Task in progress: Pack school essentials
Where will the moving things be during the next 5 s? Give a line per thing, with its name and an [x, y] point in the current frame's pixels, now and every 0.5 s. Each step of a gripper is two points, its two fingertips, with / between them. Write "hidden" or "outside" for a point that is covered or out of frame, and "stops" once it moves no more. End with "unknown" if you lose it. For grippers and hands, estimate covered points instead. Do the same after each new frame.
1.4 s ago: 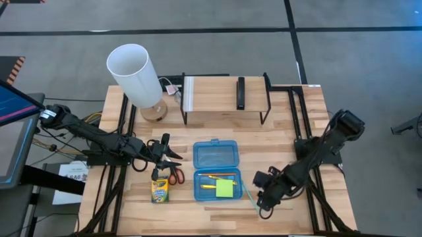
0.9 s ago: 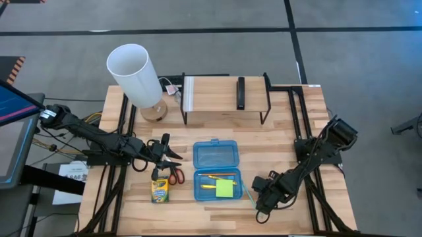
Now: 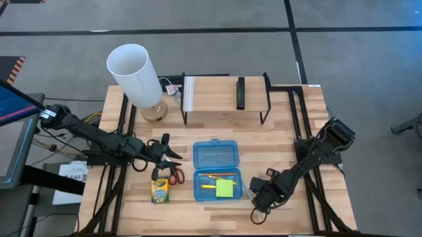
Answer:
robot's right gripper: [264, 193]/[264, 193] [265, 194]/[266, 191] [276, 197]/[274, 191] [272, 199]/[267, 190] [268, 201]/[262, 192] [269, 199]/[262, 192] [268, 198]/[262, 193] [265, 196]/[263, 195] [259, 195]/[259, 195] [260, 190]/[260, 190] [250, 186]/[250, 186]

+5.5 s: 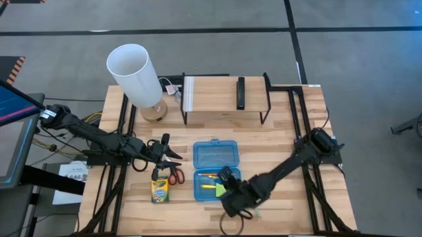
teal pen: [251, 199] [251, 199] [251, 199] [251, 199] [251, 199] [251, 199] hidden hidden hidden [243, 186] [219, 189]
robot's right gripper: [223, 184]/[223, 184] [222, 185]/[220, 182] [238, 184]/[236, 175] [251, 206]/[252, 196] [250, 198]/[253, 190] [248, 202]/[251, 194] [253, 196]/[256, 190] [259, 191]/[260, 190] [269, 181]/[269, 181] [252, 181]/[252, 181] [218, 184]/[218, 184]

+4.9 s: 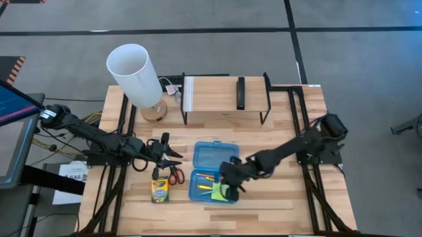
teal pen: [220, 188] [212, 191] stops
yellow crayon box: [160, 190] [160, 190] [160, 190] [160, 190] [160, 190] [160, 190] [160, 190] [160, 190] [166, 184] [168, 183] [169, 181]
robot's left gripper: [183, 158]/[182, 163] [183, 158]/[182, 163] [182, 158]/[181, 162] [172, 168]/[172, 173] [162, 178]/[162, 183] [151, 192]/[151, 197] [145, 191]/[146, 195] [151, 192]/[151, 196] [159, 187]/[159, 192] [162, 183]/[162, 188] [164, 181]/[164, 186]
robot's right gripper: [221, 184]/[221, 184] [214, 186]/[214, 185] [227, 173]/[227, 172] [224, 171]/[224, 170] [217, 165]/[217, 164] [191, 177]/[191, 175] [177, 188]/[177, 185] [175, 187]/[174, 184] [176, 185]/[176, 182] stops

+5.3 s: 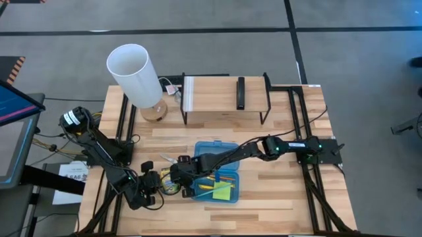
yellow crayon box: [170, 180] [178, 181] [185, 181] [193, 181] [199, 183] [204, 185] stops
red and black scissors: [179, 164] [179, 164] [179, 164] [179, 165] [179, 165] [179, 165] [179, 165] [179, 165] [180, 164] [181, 163] [171, 160]
robot's left gripper: [164, 181]/[164, 186] [165, 184]/[165, 188] [172, 183]/[172, 188] [189, 180]/[188, 185] [195, 182]/[195, 186] [190, 177]/[189, 182] [187, 167]/[186, 172] [179, 156]/[177, 165] [178, 159]/[176, 168] [176, 163]/[175, 165] [168, 161]/[168, 163]
robot's right gripper: [178, 182]/[178, 179] [180, 185]/[180, 182] [183, 186]/[183, 183] [203, 186]/[203, 183] [217, 184]/[217, 181] [216, 182]/[216, 179] [222, 179]/[222, 176] stops

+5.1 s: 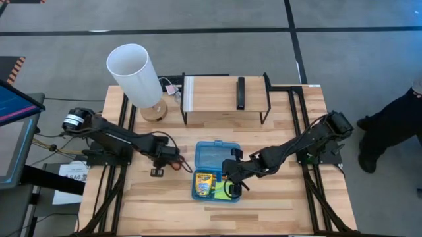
red and black scissors: [168, 159] [172, 163] [201, 175] [219, 183] [223, 183] [224, 182] [224, 183] [223, 182] [221, 181] [219, 182] [219, 184]
robot's left gripper: [165, 159]/[164, 161] [167, 162]/[166, 165] [193, 173]/[192, 176] [217, 180]/[215, 182] [218, 179]/[217, 182] [222, 177]/[217, 187] [219, 177]/[216, 183] [217, 171]/[216, 177] [213, 171]/[212, 176] [211, 178]/[211, 179] [212, 176]/[211, 181]
robot's right gripper: [222, 176]/[222, 173] [221, 175]/[222, 172] [232, 163]/[233, 160] [243, 159]/[245, 156] [244, 159]/[245, 156] [244, 160]/[245, 157] [243, 161]/[244, 158] [241, 159]/[242, 156] stops

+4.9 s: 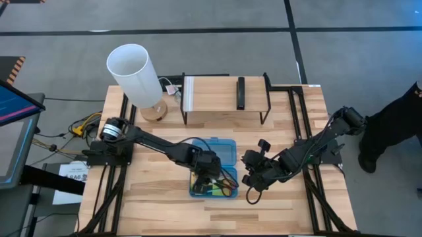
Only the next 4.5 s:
robot's left gripper: [213, 177]/[211, 182] [199, 172]/[198, 177] [185, 153]/[185, 153] [189, 152]/[189, 152] [192, 151]/[192, 151] [193, 150]/[193, 150] stops
robot's right gripper: [241, 159]/[242, 157] [234, 162]/[235, 159] [240, 152]/[240, 152] [241, 150]/[241, 150] [235, 151]/[235, 151] [233, 151]/[234, 150] [233, 150]/[233, 150] [231, 150]/[231, 149] [228, 150]/[228, 150] [225, 153]/[225, 152]

